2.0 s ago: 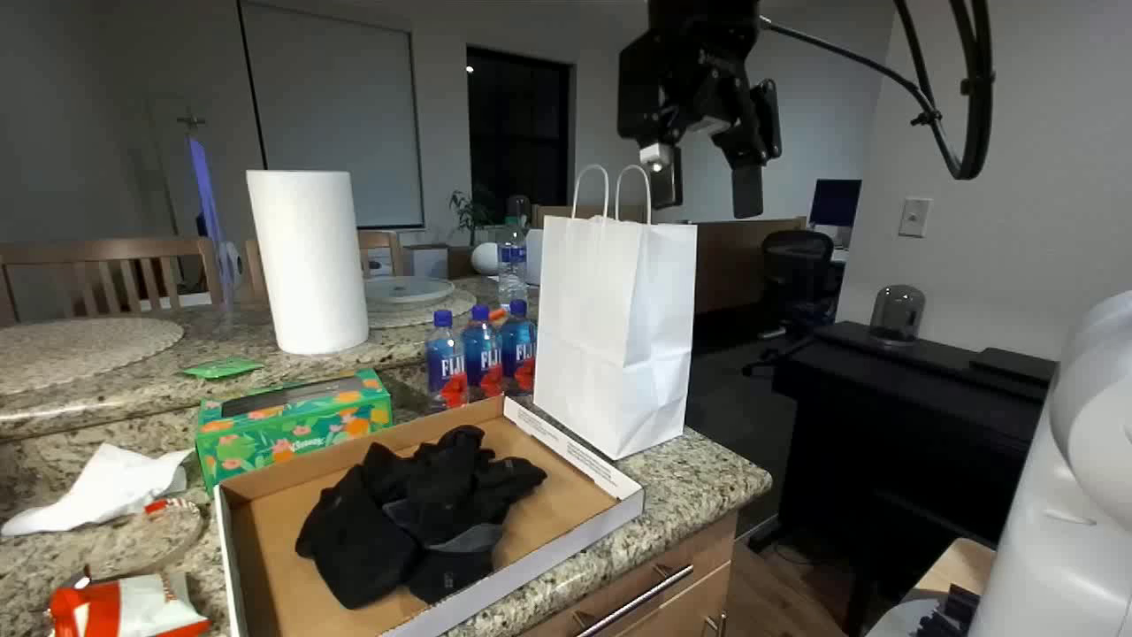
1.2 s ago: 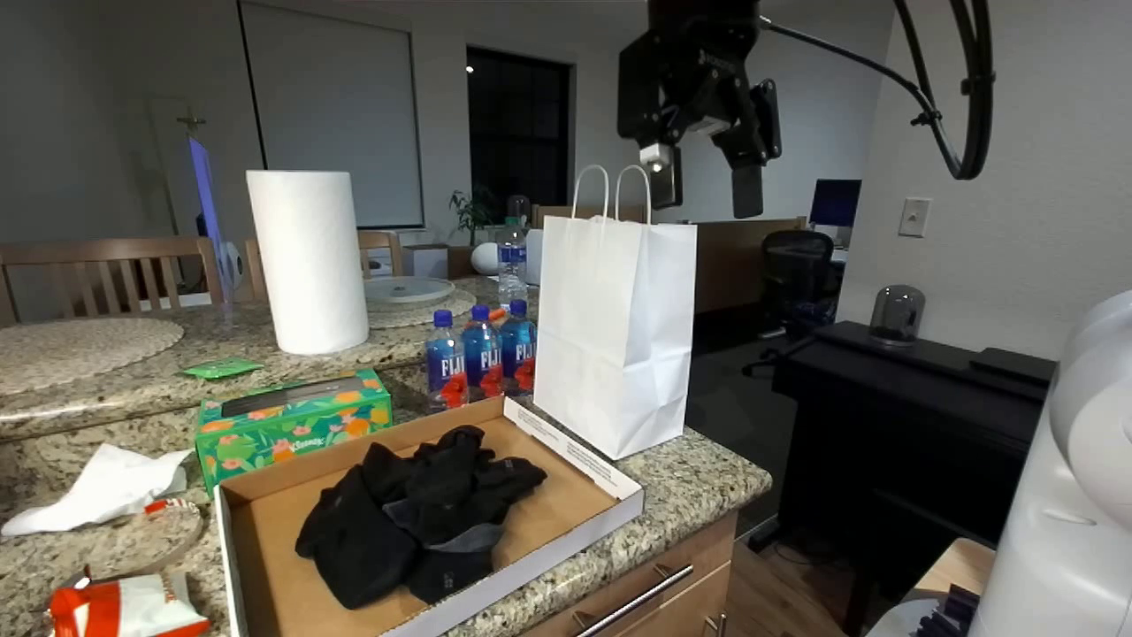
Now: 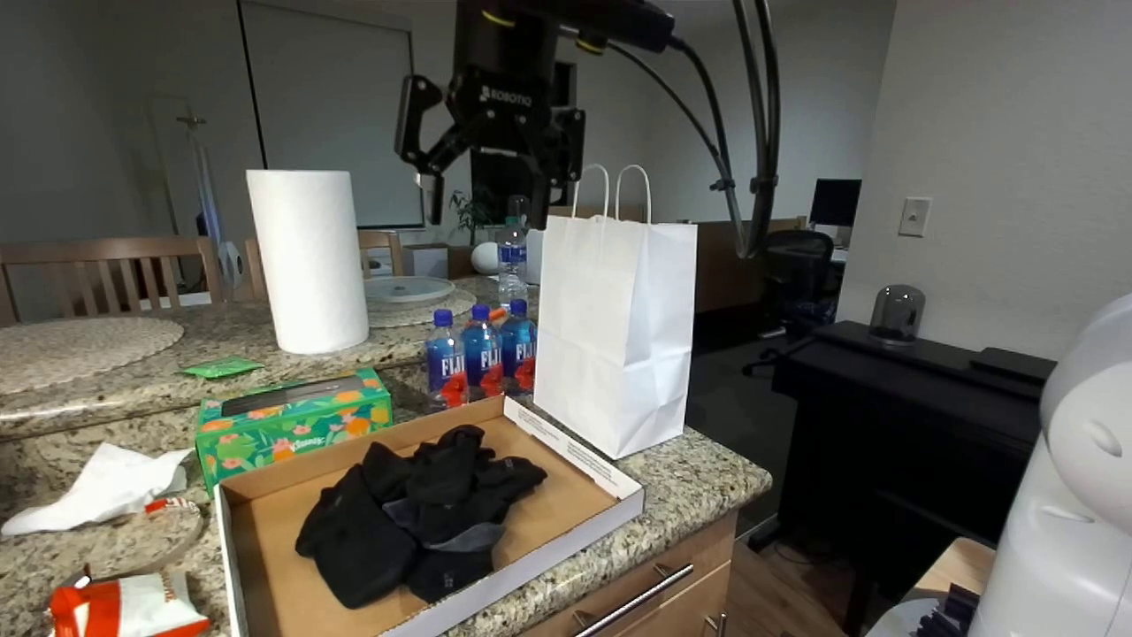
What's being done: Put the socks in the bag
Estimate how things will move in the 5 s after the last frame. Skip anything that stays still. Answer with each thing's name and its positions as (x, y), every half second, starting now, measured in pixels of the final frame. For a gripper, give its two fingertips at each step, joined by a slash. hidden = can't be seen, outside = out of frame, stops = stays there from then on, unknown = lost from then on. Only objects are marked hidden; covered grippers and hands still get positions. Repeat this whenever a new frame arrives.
black sock: (357, 536) (357, 536) (357, 536) (357, 536) (357, 536) (357, 536) (360, 538) (363, 540) (363, 540) (357, 503) (350, 460)
gripper: (535, 228)/(440, 223) (511, 248)/(419, 242) (466, 327)/(386, 326) (450, 423)/(369, 435) (411, 453)/(331, 472) (399, 481)/(321, 507) (390, 502)/(337, 521) (366, 516)/(351, 521) (359, 518)/(352, 520) (348, 495)/(339, 497) (332, 445)/(323, 448)

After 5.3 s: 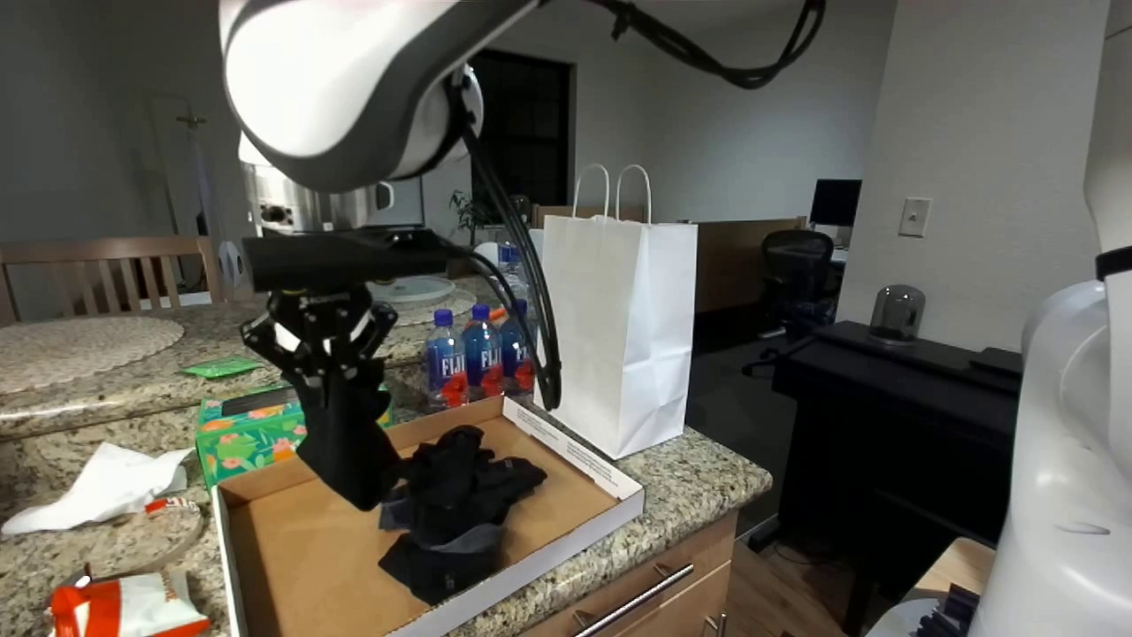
black sock: (347, 437) (372, 330) (421, 214) (485, 105) (539, 65) (583, 82) (611, 111) (608, 145) (594, 153) (585, 160) (590, 176)
gripper: (338, 401)/(329, 403) (364, 307)/(355, 309) (421, 187)/(413, 187) (487, 77)/(480, 76) (554, 24)/(547, 22) (595, 43)/(590, 41) (610, 93)/(605, 91) (600, 130)/(595, 128) (583, 132)/(578, 130) (561, 129)/(556, 128) (559, 152)/(554, 150)

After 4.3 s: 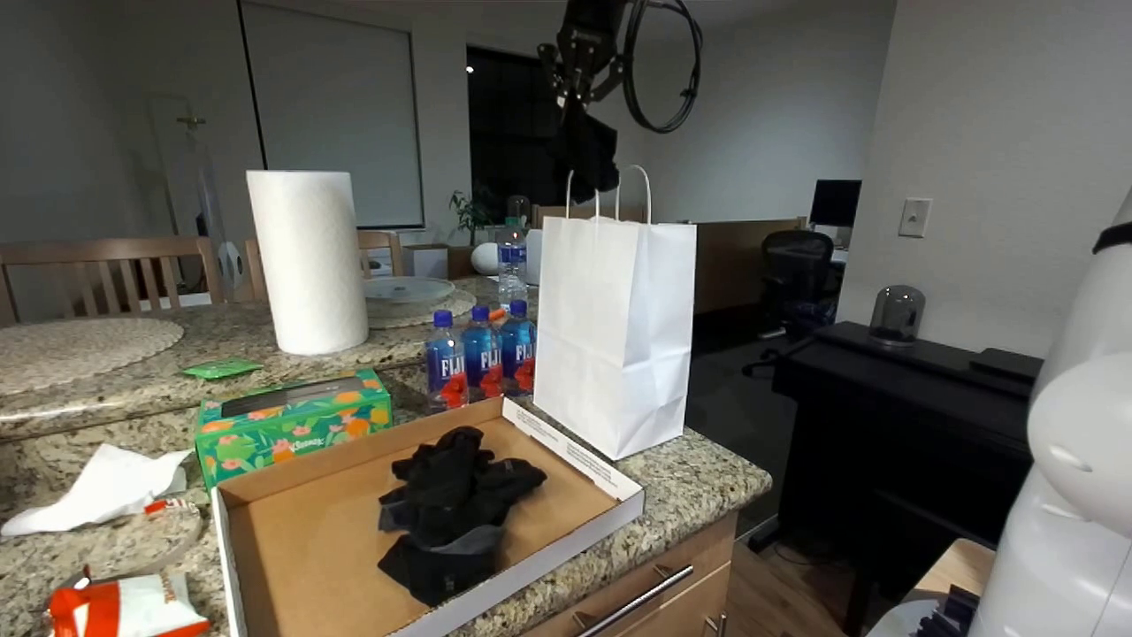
black sock: (584, 154) (588, 171) (592, 188) (600, 169) (605, 129) (618, 138) (615, 159) (598, 188) (603, 198) (611, 204) (611, 205)
gripper: (570, 130)/(565, 129) (555, 138)/(550, 137) (576, 170)/(571, 168) (592, 147)/(588, 144) (598, 103)/(594, 99) (616, 110)/(612, 106) (606, 131)/(603, 127) (589, 171)/(586, 168) (600, 185)/(587, 175) (613, 188)/(580, 162) (616, 182)/(577, 151)

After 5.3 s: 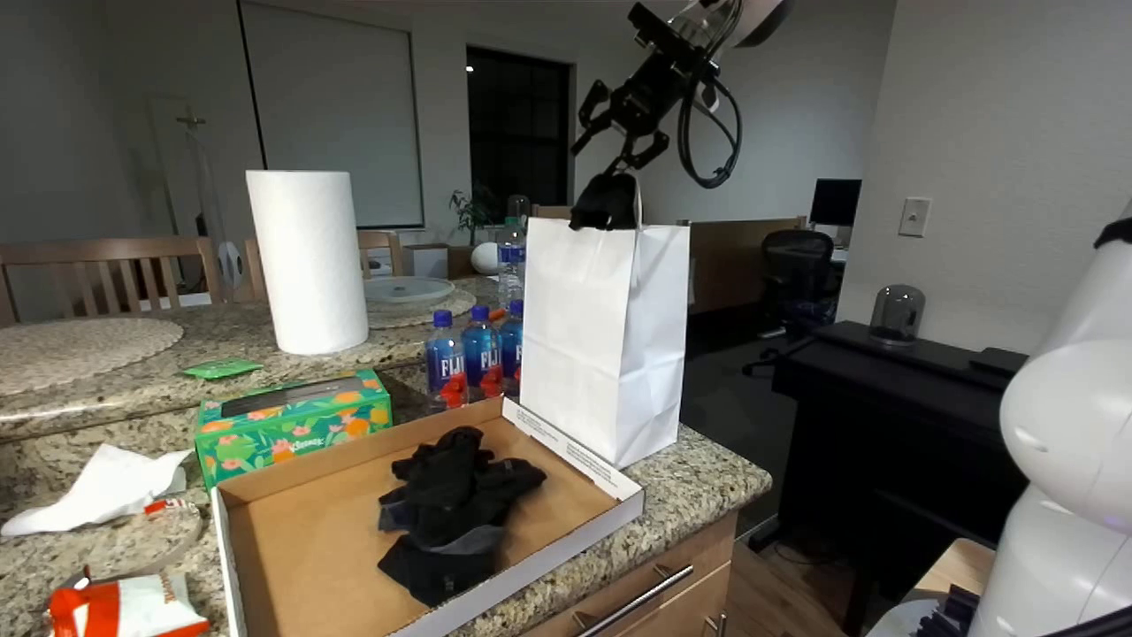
gripper: (602, 181)/(573, 157) (584, 172)/(577, 167) (581, 166)/(577, 161) (575, 146)/(566, 137) (593, 147)/(558, 116) (626, 163)/(573, 123) (635, 193)/(580, 157) (621, 220)/(581, 196) (603, 221)/(590, 213) (598, 215)/(593, 212) (612, 217)/(582, 200)

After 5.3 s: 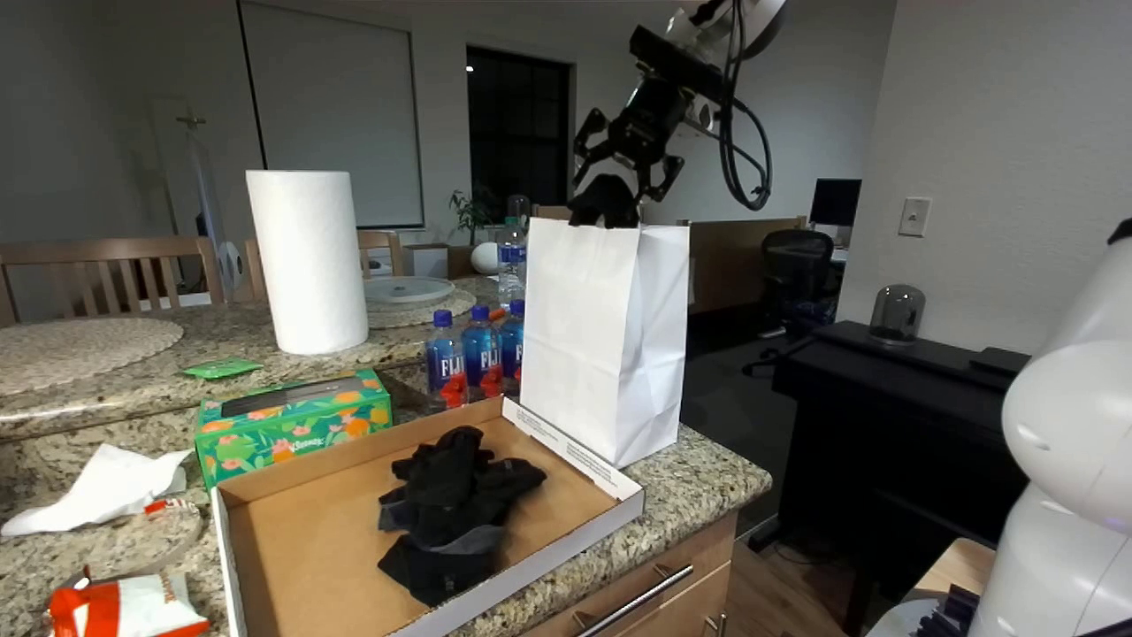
black sock: (603, 203) (603, 203) (600, 200) (599, 179) (598, 155) (609, 148) (621, 156) (619, 181) (617, 206) (615, 230) hidden
gripper: (625, 219)/(577, 192) (613, 221)/(582, 205) (597, 213)/(594, 211) (592, 201)/(587, 198) (584, 151)/(579, 148) (592, 108)/(588, 104) (595, 135)/(590, 131) (577, 162)/(572, 158) (572, 183)/(561, 175) (591, 190)/(555, 165) (601, 186)/(549, 148)

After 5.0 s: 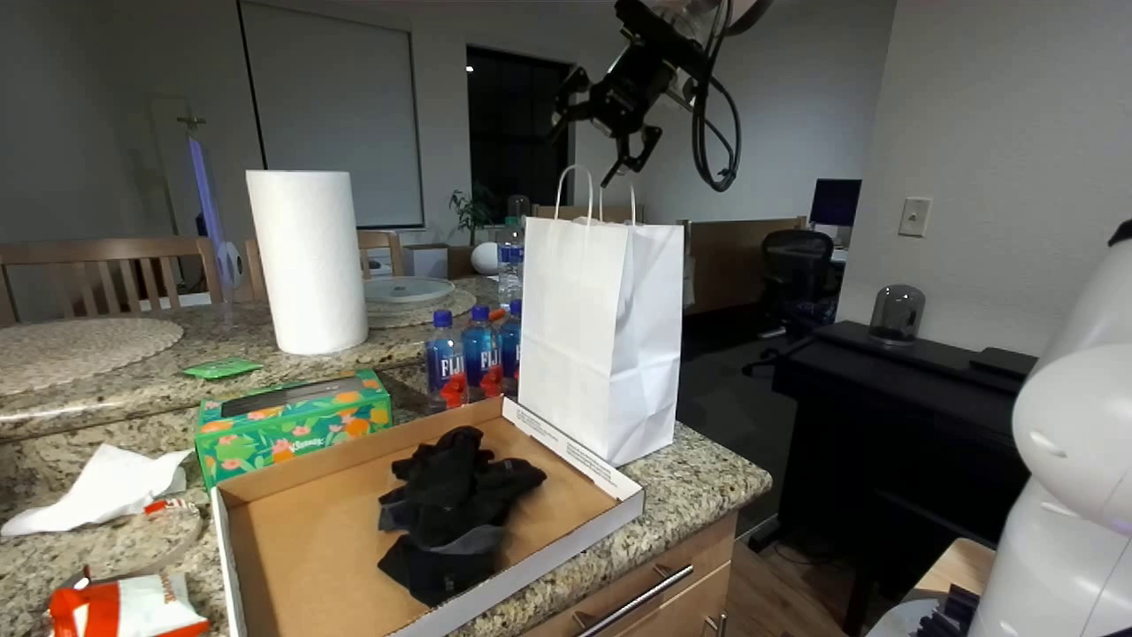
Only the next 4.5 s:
gripper: (601, 186)/(549, 148) (582, 144)/(526, 100) (557, 124)/(486, 87) (494, 188)/(418, 178) (452, 271)/(377, 280) (462, 361)/(389, 383) (465, 367)/(392, 390) (485, 398)/(419, 423) (499, 435)/(441, 459) (479, 470)/(420, 492)

